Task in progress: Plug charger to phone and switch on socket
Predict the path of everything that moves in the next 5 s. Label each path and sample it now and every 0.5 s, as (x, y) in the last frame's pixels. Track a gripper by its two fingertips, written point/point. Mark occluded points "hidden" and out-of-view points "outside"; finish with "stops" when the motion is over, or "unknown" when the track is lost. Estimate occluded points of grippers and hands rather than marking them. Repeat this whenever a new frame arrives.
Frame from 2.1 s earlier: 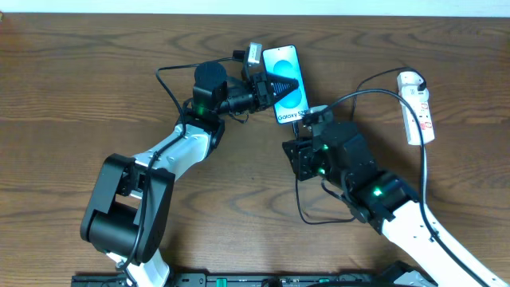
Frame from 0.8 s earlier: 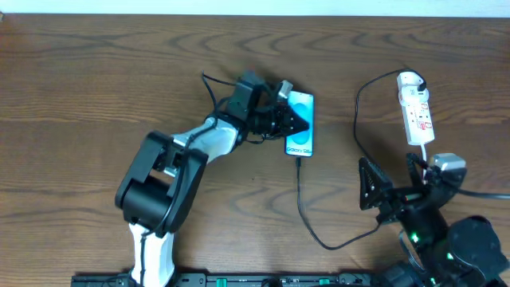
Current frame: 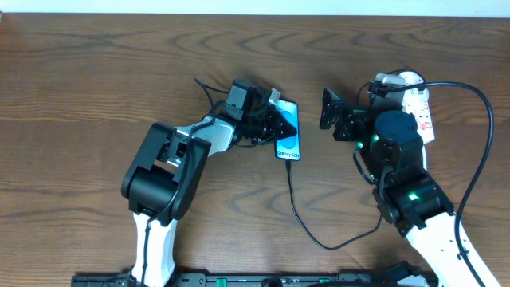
smartphone with blue screen: (287, 130) (285, 134) (287, 135) (291, 135) (295, 135) stops
robot's left gripper: (295, 134)/(297, 133) (291, 140)/(298, 138) (289, 142)/(300, 140) (291, 142)/(302, 143) (284, 139)/(296, 141) (215, 89)/(240, 91) (96, 160)/(152, 157) (95, 190)/(150, 186) (79, 215)/(137, 211) (78, 217)/(137, 213) (75, 222)/(134, 218)
robot's right gripper: (326, 90)/(368, 94) (323, 87)/(361, 92) (322, 99)/(360, 104) (323, 106)/(361, 111) (323, 109)/(361, 114) (337, 126)/(354, 127) (430, 122)/(430, 122) (428, 106)/(428, 106) (430, 102)/(430, 102) (423, 104)/(423, 104) (496, 29)/(496, 29)

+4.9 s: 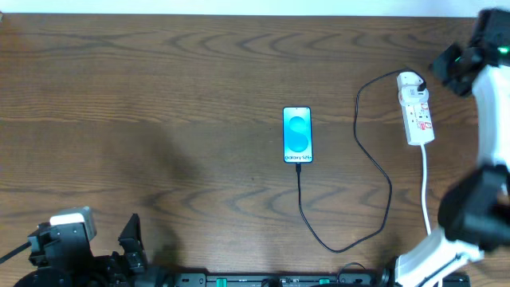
robot's left gripper: (78, 217)/(136, 213) (45, 285)/(107, 272) outside/(96, 279) (104, 166)/(144, 153) (121, 165)/(161, 157) (126, 167)/(165, 159) (125, 166)/(165, 159) (125, 166)/(164, 159) (130, 163)/(173, 162) stops
robot's right gripper: (449, 68)/(449, 68) outside (494, 29)/(495, 29) (489, 29)/(493, 30) (495, 41)/(499, 42) outside outside outside outside outside outside

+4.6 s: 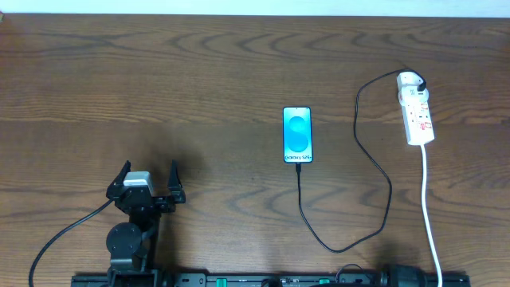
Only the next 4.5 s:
robot's right gripper: outside outside (446, 218)/outside (402, 152)/(448, 157) (384, 159)/(424, 166) (377, 161)/(420, 164) (376, 162)/(420, 163) (382, 162)/(426, 164) stops

